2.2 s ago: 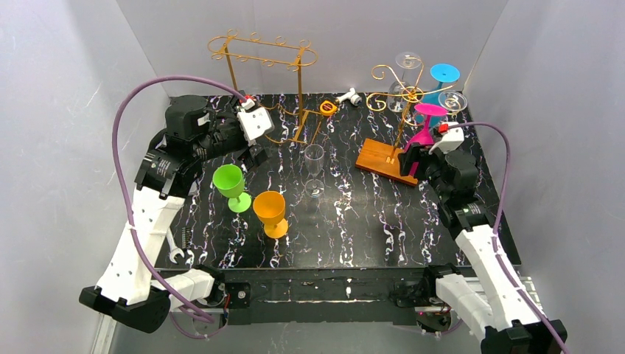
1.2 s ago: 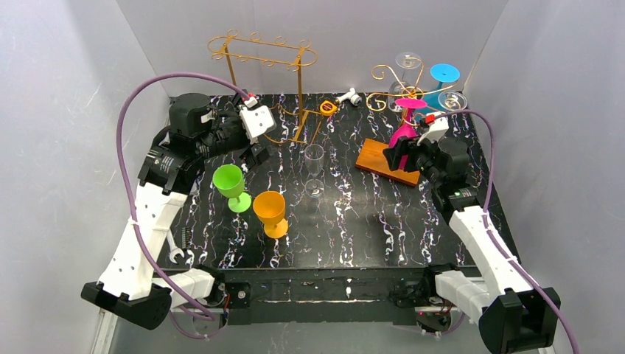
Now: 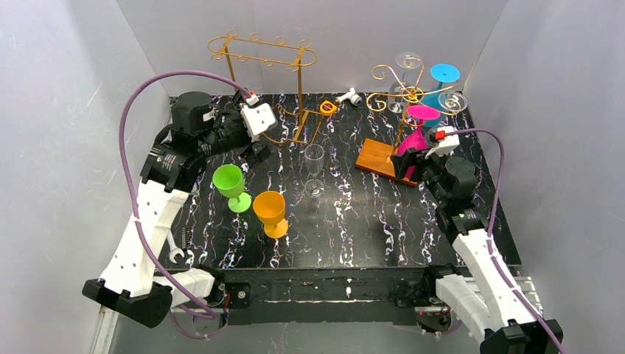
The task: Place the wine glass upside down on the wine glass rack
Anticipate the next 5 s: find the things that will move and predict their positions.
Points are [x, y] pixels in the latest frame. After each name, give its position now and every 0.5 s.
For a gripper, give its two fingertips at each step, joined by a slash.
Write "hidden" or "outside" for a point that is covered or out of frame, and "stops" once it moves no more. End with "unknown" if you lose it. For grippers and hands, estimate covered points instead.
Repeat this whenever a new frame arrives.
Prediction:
robot's left gripper: [263, 114]/[279, 147] [263, 114]/[279, 147] [267, 115]/[283, 147] [306, 106]/[311, 138] [351, 94]/[351, 119] [372, 103]/[371, 111] [379, 111]/[379, 112] [381, 115]/[381, 115] [388, 123]/[388, 123] [391, 116]/[387, 140] [289, 88]/[308, 121]
robot's right gripper: [394, 155]/[418, 151] [393, 155]/[419, 154] [393, 158]/[420, 158] [399, 155]/[425, 155] [417, 134]/[433, 136] [414, 111]/[425, 115] [408, 105]/[419, 108] [409, 91]/[421, 94] [406, 93]/[420, 96] [411, 82]/[436, 87] [341, 106]/[369, 101]

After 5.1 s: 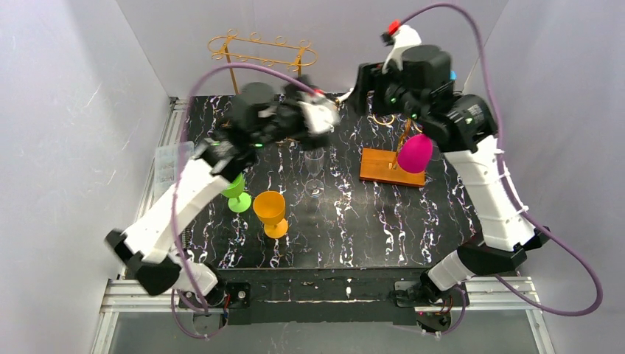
clear champagne flute: [313, 169] [313, 169] [313, 169] [313, 166] [312, 150] [311, 135] [311, 124] [310, 123] [308, 123] [305, 132] [297, 156]
robot's left gripper: [315, 90]/[329, 126] [229, 124]/[257, 145] [237, 139]/[262, 159] [238, 140]/[263, 161] [248, 153]/[272, 171] [254, 151]/[278, 166] [264, 139]/[282, 147] [270, 142]/[280, 147] [272, 135]/[274, 136] [263, 116]/[264, 118] [262, 111]/[262, 112]
robot's right gripper: [349, 98]/[377, 94] [313, 142]/[331, 136] [318, 146]/[330, 143] [318, 153]/[323, 151] [318, 135]/[319, 135] [334, 104]/[335, 103] [332, 114]/[333, 113] [336, 110]/[337, 110] [333, 119]/[337, 117] [337, 150]/[362, 135] [310, 146]/[329, 130]

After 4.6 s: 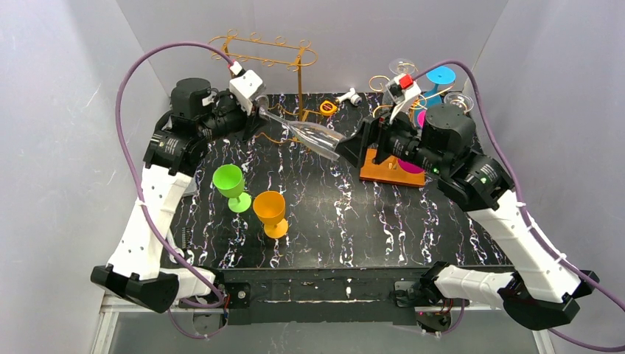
clear champagne flute: [305, 133] [296, 159] [291, 159] [286, 157] [303, 152] [336, 148] [373, 151] [388, 147] [387, 145] [379, 141] [373, 138]
robot's left gripper: [266, 120]/[267, 121] [261, 114]/[262, 116] [263, 106]/[264, 108] [263, 103]/[264, 105] [256, 86]/[274, 122] [261, 118]/[281, 147] [260, 123]/[280, 151] stops
robot's right gripper: [332, 145]/[356, 132] [320, 142]/[340, 125] [292, 163]/[308, 149] [275, 177]/[294, 162] [291, 183]/[305, 172] [334, 170]/[352, 165] [355, 171]/[374, 171] [371, 162]/[389, 166] [369, 160]/[386, 164] [357, 156]/[374, 158] [353, 157]/[371, 157]

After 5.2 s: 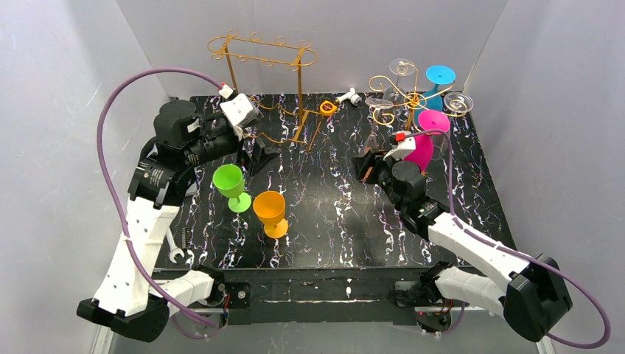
robot's right gripper: [354, 157]/[371, 157] [360, 161]/[378, 161] [364, 164]/[383, 165] [362, 164]/[388, 167] [368, 167]/[395, 169] [368, 180]/[394, 181] [388, 211]/[397, 215] [393, 211]/[397, 215] [394, 201]/[395, 202] [395, 195]/[395, 195] [396, 188]/[396, 188]

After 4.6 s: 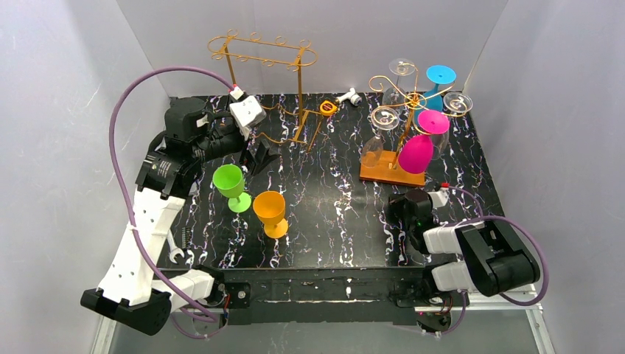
pink wine glass: [421, 144] [421, 144] [421, 140] [420, 135] [416, 130] [415, 124] [419, 119] stops
clear champagne flute: [377, 138] [379, 138] [379, 135] [378, 132] [373, 124] [374, 117] [378, 115] stops
gold tree rack with wooden base: [404, 130] [404, 130] [404, 126] [403, 122] [402, 117] [403, 111] stops
blue wine glass: [432, 98] [432, 98] [430, 94] [429, 89] [430, 85] [430, 80] [430, 75] stops
clear wine glass: [396, 86] [396, 86] [394, 84] [393, 81] [395, 76] [397, 70] stops
clear wine glass: [446, 125] [446, 125] [445, 122] [443, 118] [441, 114] [440, 109] [442, 103] stops
robot's left gripper: [261, 125]/[280, 154] [261, 125]/[280, 153] [262, 122]/[280, 151] [262, 123]/[280, 151] [262, 123]/[280, 152] [261, 124]/[279, 153] [262, 124]/[280, 152] [262, 86]/[282, 113] [239, 69]/[266, 88] [206, 68]/[236, 79] [202, 82]/[228, 94]
robot's right gripper: [394, 196]/[394, 196] [396, 189]/[396, 189] [396, 184]/[396, 184] [393, 177]/[393, 177] [389, 170]/[389, 170] [392, 168]/[392, 168] [399, 164]/[399, 164] [400, 153]/[411, 173] [374, 172]/[396, 185] [280, 178]/[311, 169] [287, 77]/[316, 78]

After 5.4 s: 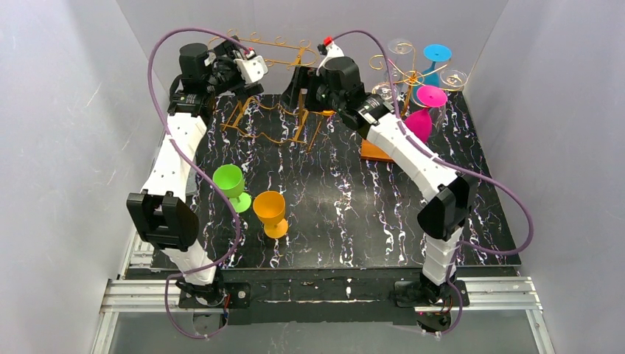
long gold wire rack: [268, 90] [268, 90] [271, 94] [277, 103] [286, 129] [286, 134] [286, 133] [287, 130] stops
robot's left gripper: [243, 49]/[258, 78] [263, 56]/[269, 76] [274, 58]/[275, 60] [288, 75]/[288, 77] [294, 98]/[294, 115] [280, 82]/[292, 116] [217, 70]/[244, 92] [216, 77]/[244, 97] [191, 108]/[224, 127] [197, 169]/[222, 178] [209, 177]/[226, 183]
robot's right gripper: [282, 96]/[307, 98] [297, 87]/[319, 88] [312, 103]/[329, 104] [327, 104]/[344, 105] [340, 111]/[356, 112] [339, 115]/[354, 116] [336, 107]/[345, 107] [330, 100]/[350, 99] [324, 107]/[352, 103] [281, 168]/[311, 152] [280, 173]/[310, 156]

